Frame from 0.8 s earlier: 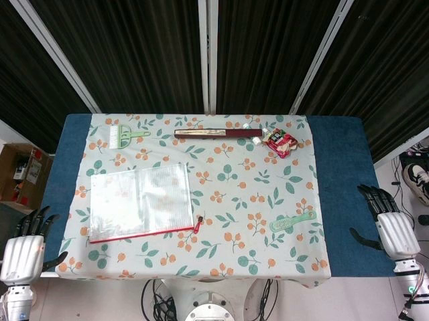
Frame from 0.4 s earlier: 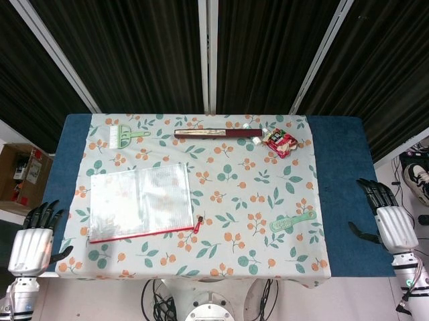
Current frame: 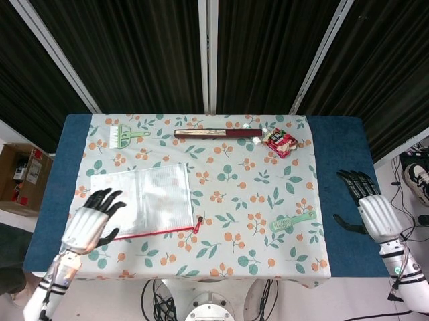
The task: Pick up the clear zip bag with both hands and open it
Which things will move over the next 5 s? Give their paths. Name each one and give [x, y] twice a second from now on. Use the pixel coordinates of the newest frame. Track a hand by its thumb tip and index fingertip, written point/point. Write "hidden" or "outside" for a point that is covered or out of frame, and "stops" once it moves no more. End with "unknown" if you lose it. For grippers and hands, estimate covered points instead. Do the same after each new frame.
clear zip bag with red zipper: [141, 203] [141, 203] [141, 203] [141, 203] [141, 203] [141, 203] [141, 203] [141, 203] [140, 202] [139, 201] [132, 196]
left robot hand: [118, 229]/[125, 205] [168, 225]/[178, 210] [190, 226]/[198, 215] [197, 236]/[203, 226] [203, 240]/[211, 229] [203, 240]/[211, 229] [202, 240]/[208, 230] [203, 238]/[207, 232] [200, 232]/[203, 227] [191, 221]/[193, 216] [172, 214]/[173, 207]
right robot hand: [334, 215]/[337, 173] [335, 216]/[337, 174] [337, 217]/[339, 175] [337, 216]/[340, 175] [338, 216]/[340, 175] [339, 217]/[342, 176] [340, 218]/[344, 176] [341, 218]/[345, 176] [337, 215]/[340, 174] [321, 210]/[319, 167] [251, 205]/[234, 172]

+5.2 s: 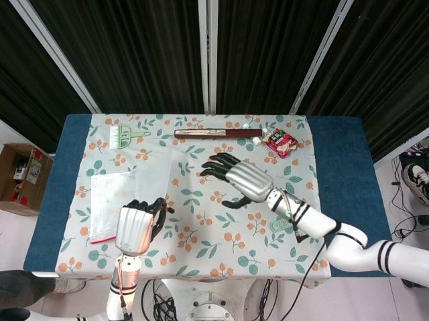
clear zip bag with red zipper: [129, 194] [126, 191] [125, 192] [129, 191] [139, 189] [151, 185] [168, 180] [185, 181] [188, 183] [198, 197] [202, 200]
left robot hand: [164, 211]/[165, 204] [159, 210]/[159, 205] [155, 208]/[156, 203] [150, 208]/[150, 203] [144, 208]/[144, 203] [145, 209]/[145, 204] [146, 210]/[145, 205] [139, 210]/[138, 205] [127, 210]/[127, 204] [119, 204]/[113, 177] [96, 219]/[88, 190]
right robot hand: [223, 203]/[200, 175] [179, 203]/[162, 185] [160, 209]/[152, 195] [160, 201]/[158, 196] [163, 191]/[161, 187] [169, 185]/[167, 181] [184, 185]/[182, 181] [207, 188]/[205, 185] [217, 187]/[215, 183] [224, 215]/[221, 211] [271, 218]/[272, 200]

